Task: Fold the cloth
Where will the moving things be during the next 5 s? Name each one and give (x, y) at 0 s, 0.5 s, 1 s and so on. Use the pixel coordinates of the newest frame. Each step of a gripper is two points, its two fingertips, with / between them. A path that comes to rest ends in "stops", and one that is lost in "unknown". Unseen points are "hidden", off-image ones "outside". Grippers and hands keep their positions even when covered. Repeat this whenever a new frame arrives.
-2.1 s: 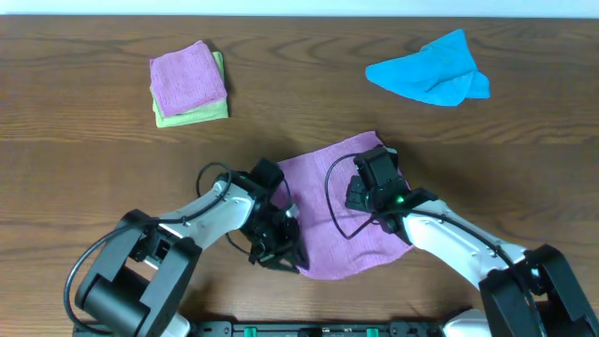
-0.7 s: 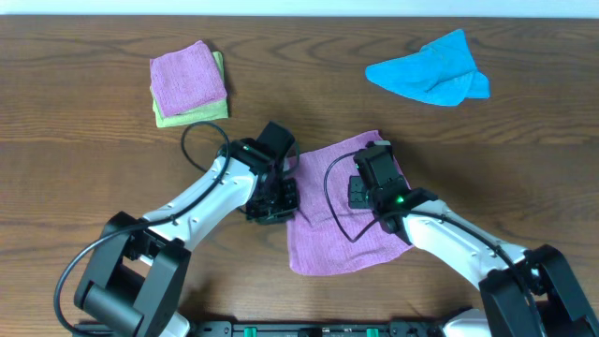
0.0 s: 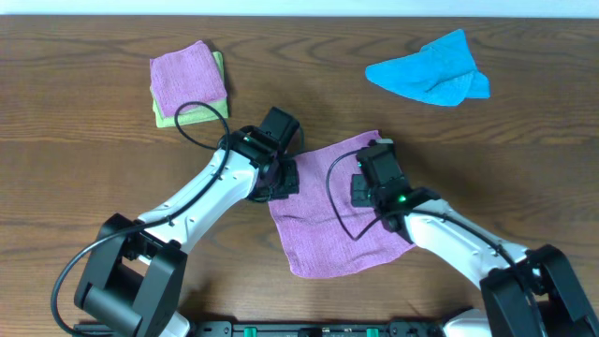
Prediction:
purple cloth: (342, 205) (342, 205) (342, 205) (338, 202) (334, 199) (328, 198) (324, 198) (324, 198) (324, 198) (330, 199) (336, 201)
robot's left gripper: (284, 191)/(285, 191) (282, 185)/(283, 185) (284, 190)/(285, 189) (278, 182)/(279, 182) (278, 154)/(279, 154) (257, 159)/(294, 151) (229, 170)/(275, 168) (236, 230)/(279, 238) (260, 222)/(299, 230) (279, 245)/(314, 252) (285, 262)/(318, 267)
robot's right gripper: (366, 180)/(366, 180) (375, 170)/(375, 170) (374, 167)/(374, 167) (374, 175)/(374, 175) (376, 179)/(376, 179) (373, 174)/(376, 174) (376, 180)/(388, 180) (379, 224)/(393, 223) (378, 224)/(393, 222) (377, 224)/(395, 222) (383, 206)/(383, 206)

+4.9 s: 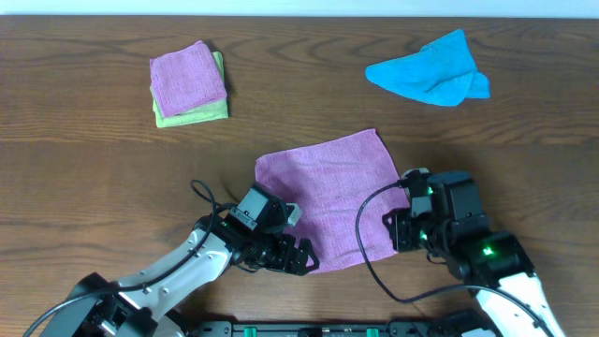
purple cloth: (336, 201) (336, 201) (335, 195) (334, 185) (334, 180) (334, 179) (334, 179) (334, 179) (334, 179) (334, 179) (334, 184)
robot's left gripper: (285, 261)/(318, 266) (286, 265)/(319, 269) (294, 267)/(325, 267) (313, 266)/(339, 263) (340, 246)/(358, 241) (325, 260)/(347, 254) (298, 225)/(325, 225) (283, 189)/(285, 188) (264, 171)/(265, 171) (266, 161)/(267, 160) (260, 168)/(260, 168)
robot's right gripper: (385, 217)/(391, 216) (359, 194)/(359, 194) (344, 173)/(344, 173) (341, 158)/(341, 158) (345, 151)/(345, 151) (345, 150)/(345, 150) (345, 150)/(345, 150) (344, 151)/(344, 151) (344, 151)/(344, 151) (343, 153)/(343, 153) (344, 159)/(344, 159)

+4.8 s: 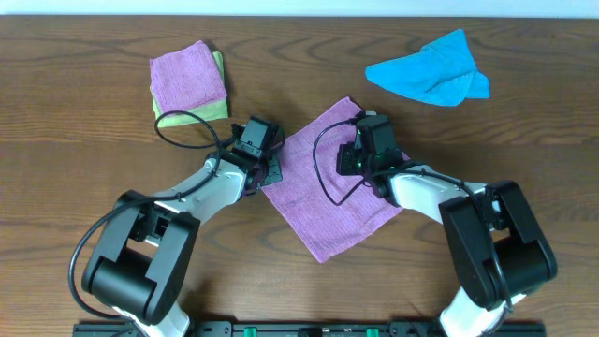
purple cloth: (334, 179) (333, 191) (337, 199) (339, 199) (342, 199) (343, 199) (341, 192) (329, 181) (312, 173) (305, 169) (305, 169)
robot's left gripper: (264, 171)/(265, 170) (260, 149)/(261, 149) (265, 158)/(266, 158) (270, 134)/(270, 133) (288, 155)/(288, 155) (282, 173)/(283, 173) (282, 169)/(282, 169) (257, 136)/(257, 135) (246, 148)/(283, 139) (221, 159)/(267, 151) (236, 230)/(280, 226)
robot's right gripper: (343, 153)/(343, 153) (356, 181)/(356, 181) (348, 158)/(348, 158) (347, 147)/(347, 147) (376, 147)/(381, 147) (427, 163)/(429, 163) (431, 163)/(432, 162) (421, 164)/(422, 164) (397, 181)/(415, 179) (382, 193)/(409, 188) (384, 189)/(406, 186)

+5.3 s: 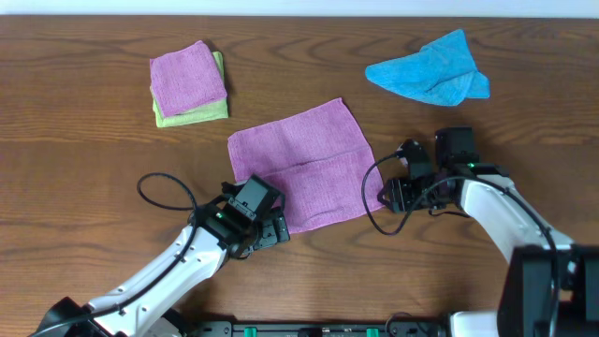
purple cloth: (305, 169) (305, 169) (305, 170) (305, 171) (306, 173) (305, 175) (305, 175) (305, 174) (317, 190) (321, 202) (313, 201)
robot's left gripper: (242, 239)/(282, 229) (248, 237)/(284, 223) (254, 230)/(290, 213) (265, 234)/(289, 224) (270, 239)/(280, 234) (274, 239)/(275, 238) (274, 239)/(275, 238) (274, 238)/(275, 238) (297, 248)/(298, 248) (300, 279)/(301, 279) (289, 262)/(290, 261)
robot's right gripper: (380, 197)/(399, 194) (378, 199)/(397, 196) (379, 199)/(398, 197) (382, 203)/(400, 201) (384, 202)/(400, 201) (381, 204)/(395, 204) (375, 207)/(386, 208) (388, 202)/(388, 202) (402, 216)/(402, 216) (411, 237)/(411, 237) (396, 201)/(396, 201)

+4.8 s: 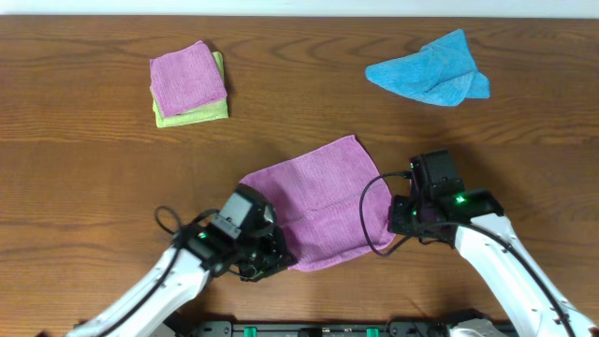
purple cloth: (318, 205) (308, 197) (309, 192) (308, 189) (307, 187) stops
robot's left gripper: (296, 264)/(297, 264) (286, 263)/(287, 262) (266, 242)/(267, 241) (260, 224)/(261, 223) (249, 208)/(251, 207) (253, 198)/(256, 196) (239, 206)/(269, 187) (241, 188)/(272, 167) (237, 213)/(269, 191) (252, 210)/(288, 194) (249, 209)/(284, 193)
robot's right gripper: (398, 220)/(398, 220) (395, 176)/(395, 176) (378, 169)/(378, 169) (373, 155)/(373, 155) (364, 150)/(364, 150) (367, 151)/(367, 151) (350, 151)/(387, 151) (347, 159)/(386, 158) (340, 167)/(340, 167) (343, 183)/(343, 183) (346, 191)/(346, 191)

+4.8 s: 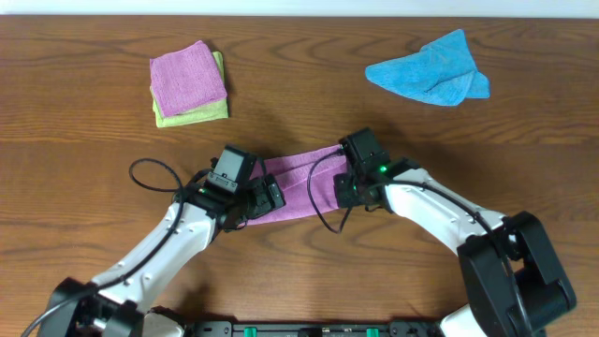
purple cloth: (305, 184) (305, 184) (304, 183) (305, 183) (306, 188) (310, 188) (314, 186) (317, 183) (317, 183) (314, 183) (308, 180)
robot's left gripper: (247, 211)/(282, 195) (252, 203)/(287, 187) (251, 183)/(282, 161) (250, 166)/(277, 141) (256, 164)/(290, 144) (275, 187)/(278, 187) (273, 187)/(274, 187) stops
robot's right gripper: (346, 191)/(346, 191) (348, 196)/(348, 196) (350, 201)/(350, 201) (350, 203)/(350, 203) (352, 209)/(352, 209) (356, 197)/(395, 189) (366, 198)/(402, 196) (356, 203)/(384, 203) (363, 194)/(363, 194) (358, 192)/(358, 192) (346, 184)/(346, 184)

